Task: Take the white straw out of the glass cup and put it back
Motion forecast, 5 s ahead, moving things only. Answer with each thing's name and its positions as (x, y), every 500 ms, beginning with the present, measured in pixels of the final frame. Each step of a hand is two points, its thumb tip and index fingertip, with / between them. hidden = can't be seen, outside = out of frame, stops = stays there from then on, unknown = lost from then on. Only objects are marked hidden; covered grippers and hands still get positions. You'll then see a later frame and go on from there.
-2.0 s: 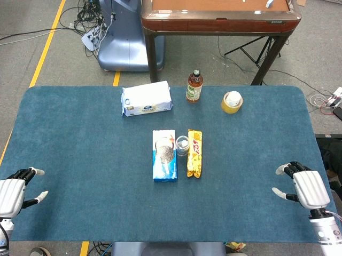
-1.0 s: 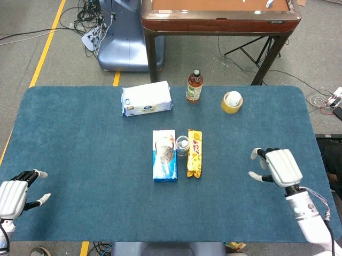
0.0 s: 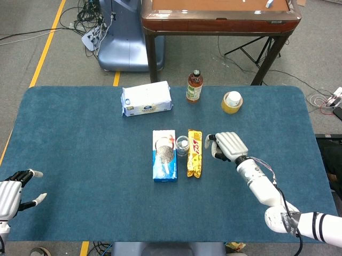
left hand: (46, 194)/(43, 175) (44, 193)/(40, 174) (43, 195)/(38, 176) (42, 195)/(38, 176) (40, 195)/(36, 176) (41, 195)/(37, 176) (43, 195)/(39, 176) (42, 195)/(38, 176) (41, 195)/(36, 176) stops
right hand: (213, 144)/(206, 148) (200, 145)/(197, 146) (191, 146)/(188, 146) (189, 143)/(184, 143) (188, 142)/(181, 142) (195, 138)/(188, 138) (194, 148)/(195, 136) (183, 147)/(186, 133) (179, 146)/(182, 135) (177, 144)/(177, 137) (177, 143)/(178, 136)

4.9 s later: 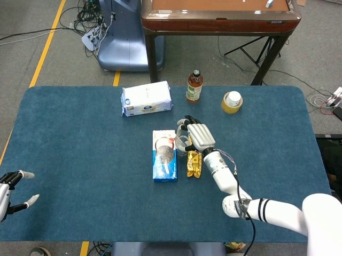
white-tipped translucent straw: (179, 141) (180, 140) (184, 138) (193, 135) (201, 138) (209, 140) (214, 142) (213, 148) (221, 149) (225, 150) (215, 156)
left hand: (39, 195)/(34, 175) (39, 195)/(35, 176) (42, 195)/(37, 176) (45, 196)/(41, 177) (46, 196)/(43, 177) (47, 197)/(44, 178) (49, 197)/(46, 179) stops
right hand: (177, 143)/(177, 137) (178, 143)/(180, 135) (183, 140)/(185, 132) (192, 138)/(194, 130) (201, 141)/(203, 134) (207, 143)/(209, 136) (211, 146)/(213, 139) (212, 151)/(214, 143) (219, 152)/(221, 144) (223, 152)/(224, 145) (214, 157)/(216, 150)

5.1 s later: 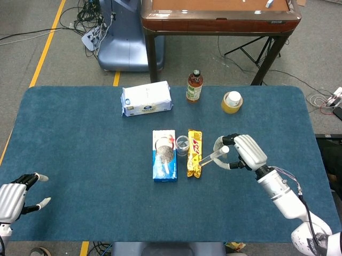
white-tipped translucent straw: (214, 156) (222, 155) (217, 156) (220, 156) (223, 155) (216, 154) (224, 151) (207, 138) (194, 132) (189, 135) (187, 139)
right hand: (213, 158)/(215, 150) (220, 157)/(221, 149) (216, 159)/(218, 151) (219, 158)/(220, 150) (221, 156)/(223, 149) (216, 156)/(218, 149) (222, 153)/(224, 146) (206, 142)/(208, 134) (193, 135)/(195, 128) (188, 137)/(190, 130) (186, 141)/(188, 133)

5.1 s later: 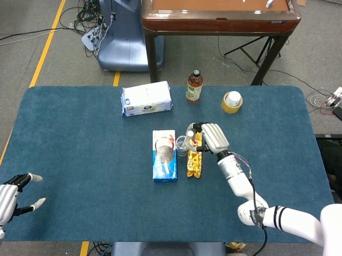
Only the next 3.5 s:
right hand: (186, 142)/(188, 134) (185, 144)/(186, 136) (185, 145)/(187, 137) (185, 148)/(187, 136) (186, 152)/(186, 134) (202, 152)/(203, 132) (256, 166)/(260, 141) (287, 181)/(297, 157)

